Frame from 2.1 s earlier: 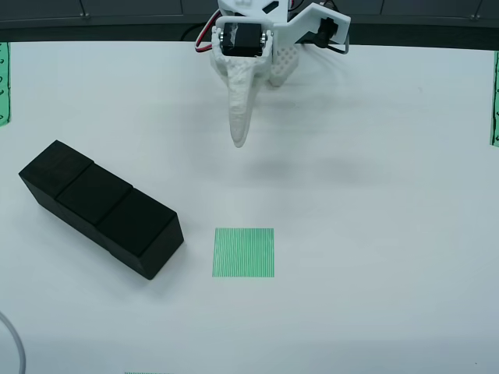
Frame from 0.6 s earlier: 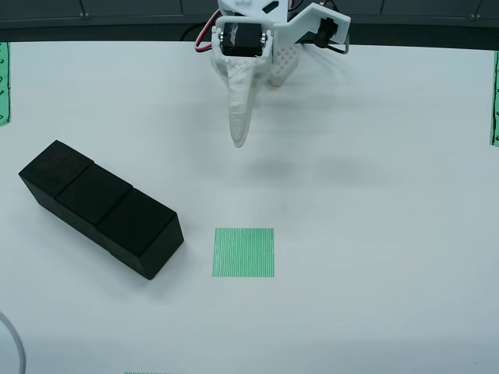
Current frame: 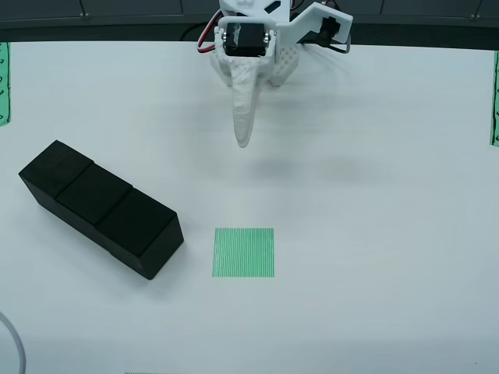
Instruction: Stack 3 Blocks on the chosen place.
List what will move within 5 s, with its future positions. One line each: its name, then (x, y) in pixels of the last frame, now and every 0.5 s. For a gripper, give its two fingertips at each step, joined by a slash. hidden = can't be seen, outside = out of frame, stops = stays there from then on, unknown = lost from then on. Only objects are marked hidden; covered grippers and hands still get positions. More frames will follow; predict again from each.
black cube: (141, 233) (141, 233) (141, 233) (141, 233) (141, 233) (141, 233) (148, 226) (163, 230) (218, 232) (245, 234) (239, 238)
white robot gripper: (242, 146)/(244, 144) (200, 142)/(207, 145) (135, 158)/(171, 151) (71, 191)/(149, 170) (79, 229)/(163, 191) (103, 251)/(175, 200) (117, 254)/(168, 201) (135, 255)/(179, 205) (206, 259)/(225, 206) (242, 264)/(245, 209) (238, 270)/(239, 213)

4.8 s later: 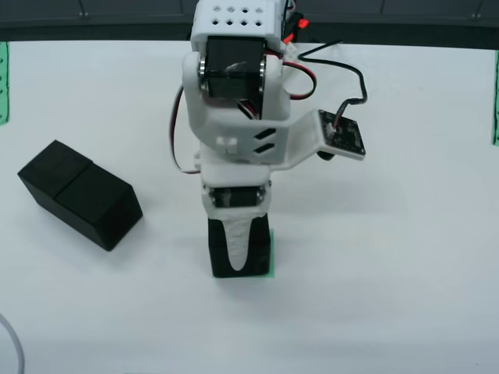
black cube: (101, 206) (101, 206) (101, 206) (101, 206) (101, 206) (101, 206) (101, 206) (101, 206) (103, 205) (112, 197) (136, 191)
white robot gripper: (238, 270)/(239, 213) (238, 270)/(239, 213) (236, 277)/(239, 213) (234, 284)/(240, 213) (217, 282)/(231, 208) (138, 246)/(185, 183) (59, 209)/(139, 157) (48, 217)/(124, 169) (67, 221)/(127, 174) (78, 210)/(131, 166) (106, 203)/(148, 161)

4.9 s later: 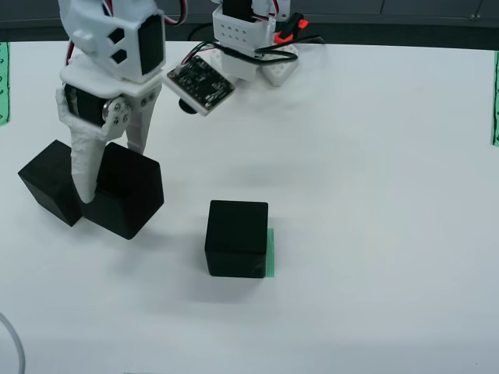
black cube: (120, 190) (198, 193) (233, 194) (233, 198) (233, 203) stops
white robot gripper: (87, 202)/(135, 160) (180, 208)/(202, 164) (222, 211)/(233, 167) (222, 216)/(232, 173) (222, 223)/(232, 176) (208, 230)/(226, 177) (58, 151)/(127, 121) (26, 169)/(101, 134) (28, 193)/(96, 153) (39, 196)/(93, 157) (44, 193)/(93, 154)

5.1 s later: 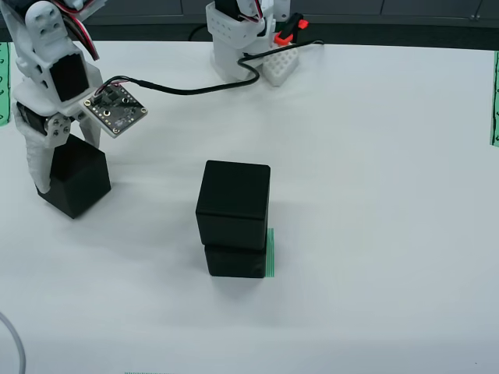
black cube: (71, 175) (83, 164) (153, 132) (192, 141) (218, 154) (230, 158) (225, 164) (226, 164) (223, 161) stops
white robot gripper: (44, 192)/(94, 153) (67, 176)/(103, 141) (180, 132)/(142, 113) (243, 138)/(163, 123) (270, 150)/(180, 137) (282, 154)/(189, 142) (275, 161)/(186, 149) (275, 162)/(188, 152) (271, 161)/(186, 152) stops

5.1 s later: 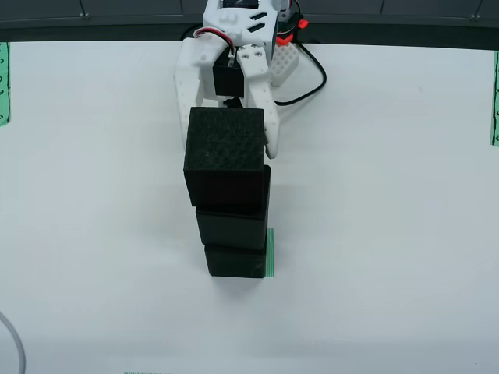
white robot gripper: (271, 158)/(188, 151) (274, 155)/(184, 150) (276, 122)/(174, 117) outside outside (221, 129)/(226, 132) (228, 139)/(232, 142) (228, 143)/(232, 145) (232, 144)/(235, 145) stops

